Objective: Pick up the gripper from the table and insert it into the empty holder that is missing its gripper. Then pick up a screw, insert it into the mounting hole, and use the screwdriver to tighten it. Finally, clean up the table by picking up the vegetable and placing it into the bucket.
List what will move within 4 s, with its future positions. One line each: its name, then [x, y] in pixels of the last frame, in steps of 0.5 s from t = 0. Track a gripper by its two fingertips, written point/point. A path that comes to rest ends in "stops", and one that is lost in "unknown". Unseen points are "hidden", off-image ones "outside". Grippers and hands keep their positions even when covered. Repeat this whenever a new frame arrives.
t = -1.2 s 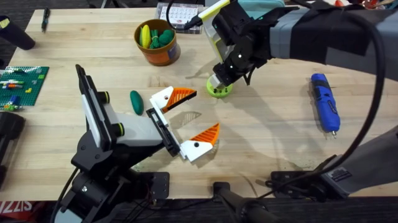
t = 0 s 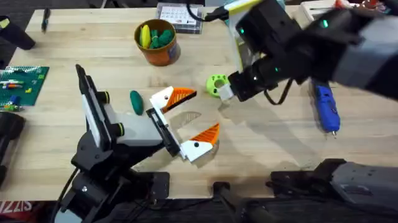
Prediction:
right gripper: [221, 95]/[225, 99] [216, 94]/[220, 98] [211, 92]/[215, 97] [208, 92]/[211, 96] [207, 93]/[211, 98] [207, 95]/[210, 100] [208, 95]/[211, 100] [209, 94]/[213, 98] [210, 91]/[213, 96]

